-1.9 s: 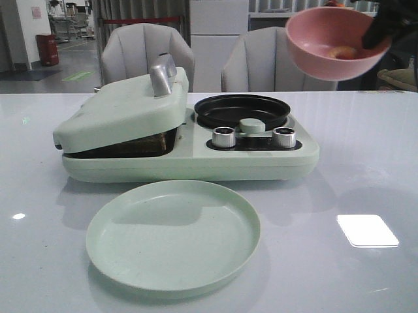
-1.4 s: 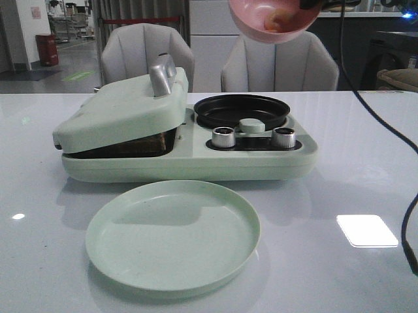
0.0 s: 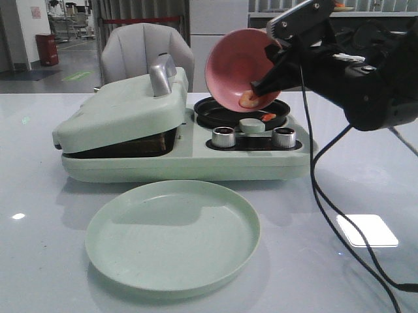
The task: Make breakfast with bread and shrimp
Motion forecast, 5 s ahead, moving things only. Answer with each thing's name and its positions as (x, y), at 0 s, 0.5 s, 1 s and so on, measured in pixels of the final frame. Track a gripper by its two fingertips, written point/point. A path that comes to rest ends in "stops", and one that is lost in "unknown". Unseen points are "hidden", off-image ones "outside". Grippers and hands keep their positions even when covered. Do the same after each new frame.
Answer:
pink bowl: (244, 70) (234, 50) (250, 28) (273, 36) (358, 74) (373, 131) (373, 157) (375, 161) stops
orange shrimp: (250, 99) (245, 81) (247, 122) stops
robot's right gripper: (272, 51)/(282, 46) (256, 21)/(264, 12) (281, 13)/(291, 11) (302, 39)/(312, 42) (398, 75)/(411, 78) (410, 129)/outside (408, 154)/outside (401, 157)/outside (380, 43)/(410, 46) outside outside

